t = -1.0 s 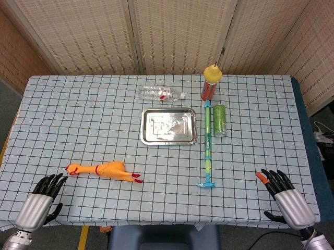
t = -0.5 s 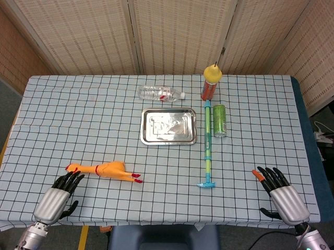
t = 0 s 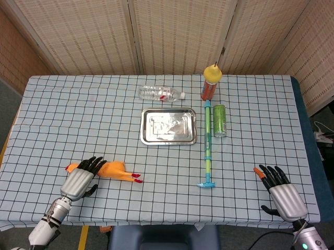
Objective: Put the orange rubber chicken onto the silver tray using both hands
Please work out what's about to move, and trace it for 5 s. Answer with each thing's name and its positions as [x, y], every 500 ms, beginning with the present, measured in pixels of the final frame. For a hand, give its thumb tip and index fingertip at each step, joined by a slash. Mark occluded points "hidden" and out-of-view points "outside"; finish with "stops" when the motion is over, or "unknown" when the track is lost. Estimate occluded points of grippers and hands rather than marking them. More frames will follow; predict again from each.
orange rubber chicken: [106, 171] [106, 171] [108, 171] [112, 167] [122, 169] [140, 175] [150, 176] [152, 177] stops
left robot hand: [97, 185]/[106, 161] [99, 176]/[108, 154] [102, 173]/[108, 162] [106, 171]/[111, 161] [116, 174]/[121, 163] [133, 178]/[139, 167] [143, 179]/[148, 168] [146, 178]/[151, 168] stops
right robot hand: [262, 207]/[255, 169] [264, 204]/[257, 166] [264, 202]/[258, 165] [257, 202]/[250, 164] [223, 199]/[214, 162] [186, 196]/[174, 162] [175, 194]/[165, 164] [172, 190]/[163, 167] [170, 188]/[161, 166] [170, 194]/[160, 164] [168, 195]/[156, 161]

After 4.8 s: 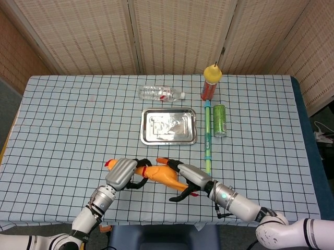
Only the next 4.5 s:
orange rubber chicken: [152, 174] [154, 175] [154, 175] [150, 166] [151, 149] [156, 134] [161, 124] [160, 118] stops
left robot hand: [147, 178]/[151, 167] [148, 179]/[151, 167] [147, 178]/[151, 167] [139, 170]/[142, 161] [137, 155]/[138, 146] [144, 141]/[144, 132] [150, 134]/[150, 119] [156, 128]/[157, 107] [121, 147]/[123, 123] [86, 168]/[87, 142]
right robot hand: [170, 199]/[157, 160] [166, 189]/[154, 163] [165, 186]/[154, 166] [174, 192]/[162, 157] [211, 195]/[202, 153] [241, 194]/[235, 154] [248, 189]/[244, 150] [249, 189]/[246, 150] [256, 190]/[254, 152] [264, 192]/[262, 155]

